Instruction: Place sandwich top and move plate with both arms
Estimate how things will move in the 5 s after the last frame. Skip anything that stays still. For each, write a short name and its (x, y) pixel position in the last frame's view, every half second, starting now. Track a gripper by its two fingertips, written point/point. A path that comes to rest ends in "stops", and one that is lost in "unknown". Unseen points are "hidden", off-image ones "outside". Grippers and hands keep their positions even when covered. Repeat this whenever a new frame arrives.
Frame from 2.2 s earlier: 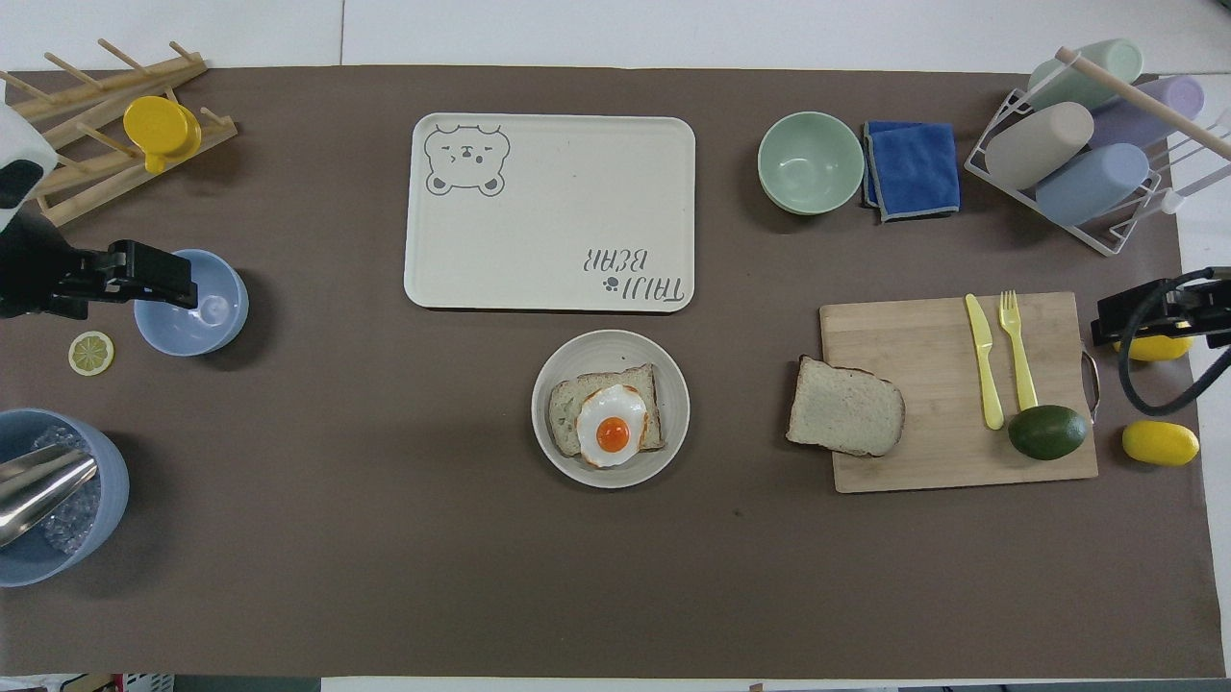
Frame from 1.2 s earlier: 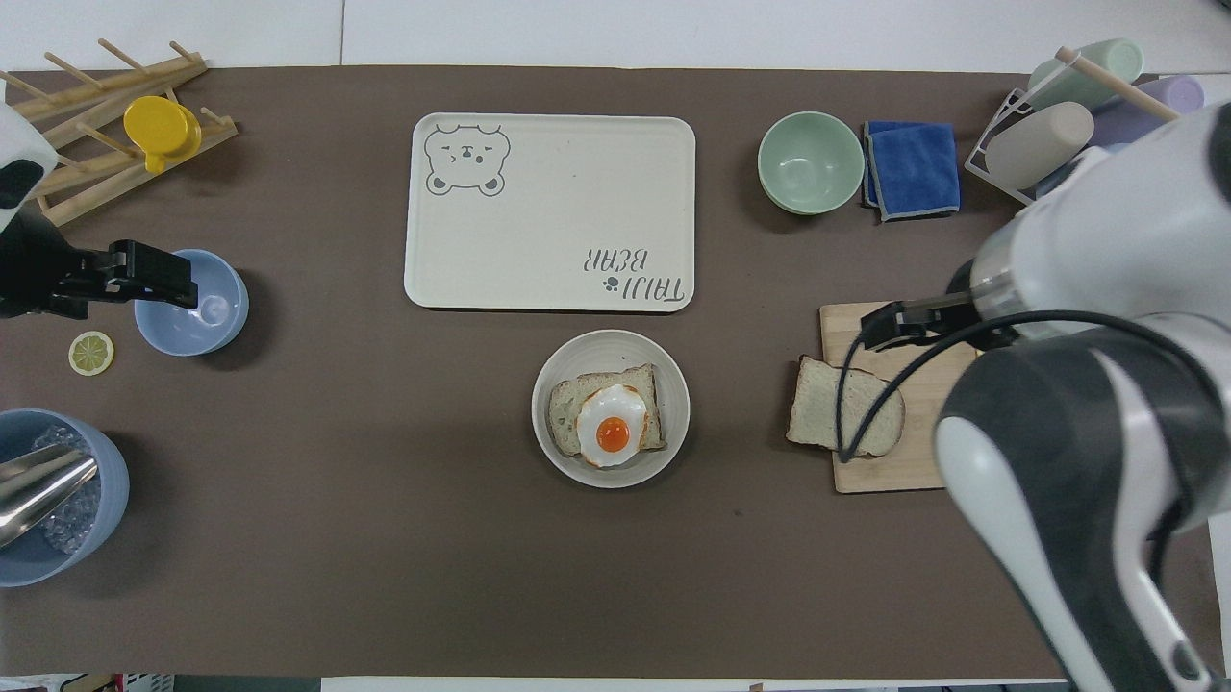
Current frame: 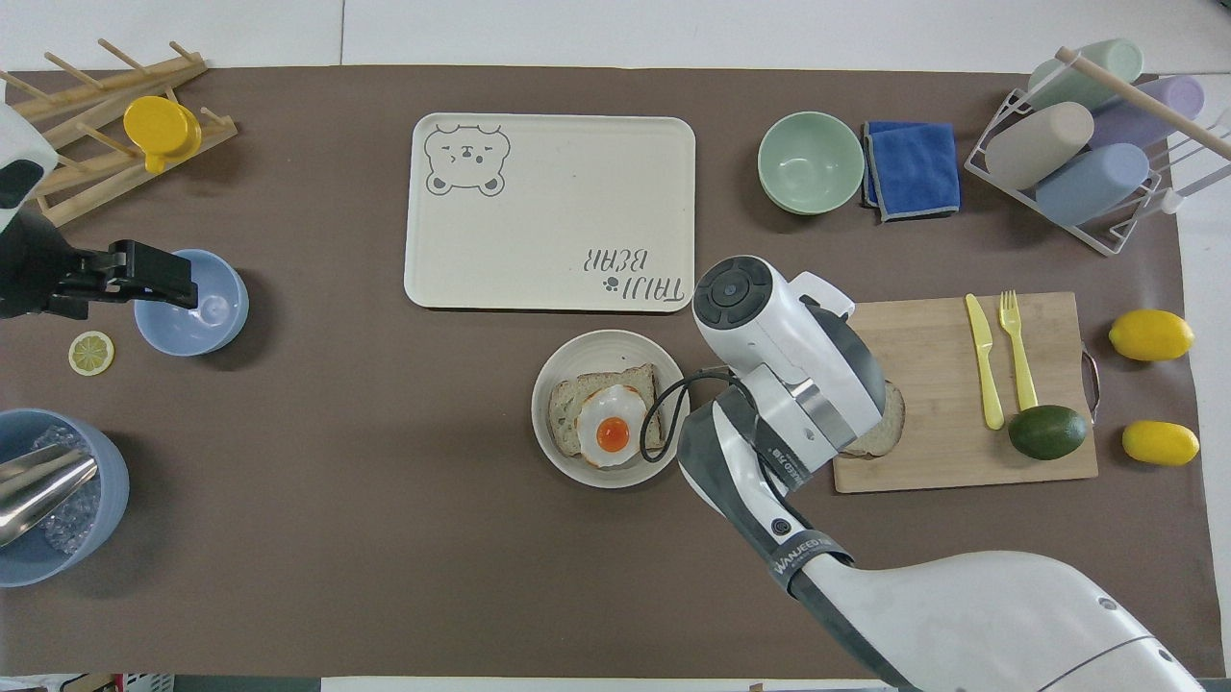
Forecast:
plain bread slice: (846, 408) (850, 406) (817, 402) (705, 401) (629, 411) (614, 400) hidden (614, 400) stops
robot's left gripper: (184, 293)/(80, 305) (184, 293)/(80, 305) (184, 293)/(80, 305) (185, 294)/(81, 306) (205, 303)/(106, 316) (224, 301)/(130, 315) (248, 303)/(159, 318) (314, 323)/(233, 335) (462, 364)/(390, 369) (543, 406)/(479, 408) (540, 407)/(503, 409)
robot's right gripper: (838, 391)/(769, 397) (849, 408)/(785, 417) (833, 416)/(817, 419) (711, 409)/(703, 413) (631, 425)/(624, 428) (615, 420)/(607, 422) (639, 397)/(582, 411) (768, 333)/(680, 331) (1004, 310)/(904, 312) (1117, 326)/(1012, 334) (1162, 326)/(1057, 329)

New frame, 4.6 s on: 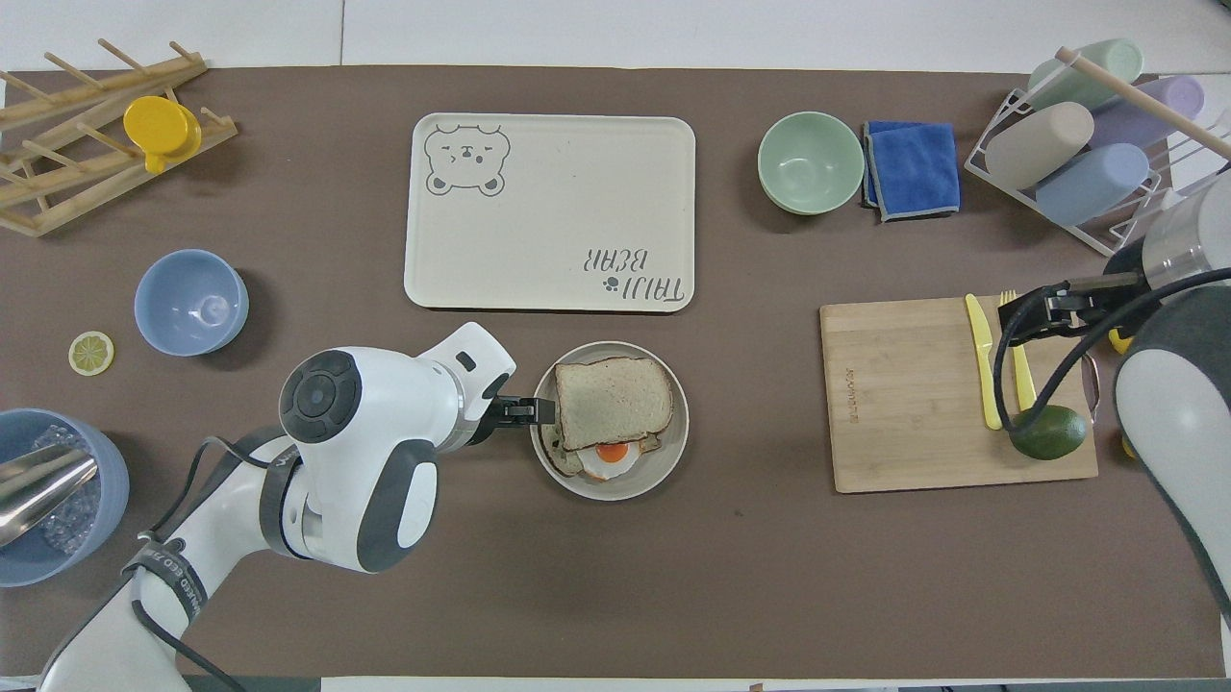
plain bread slice: (614, 400) (614, 400) (609, 397) (605, 385) (580, 303) (540, 194) (529, 168) stops
round white plate: (608, 419) (608, 419) (606, 417) (605, 405) (583, 326) (546, 220) (535, 191) stops
bread slice with fried egg: (602, 431) (602, 431) (601, 429) (601, 418) (579, 341) (542, 235) (531, 205) stops
robot's left gripper: (546, 408)/(487, 410) (539, 407)/(506, 410) (536, 410)/(517, 411) (535, 412)/(532, 412) (500, 336)/(497, 336) (465, 219)/(462, 220) (459, 201)/(457, 202) (468, 203)/(450, 209) (369, 156)/(305, 180) (206, 223)/(115, 244) (207, 329)/(109, 344)
robot's right gripper: (1118, 326)/(1013, 334) (1163, 326)/(1057, 329) (1194, 327)/(1089, 333) stops

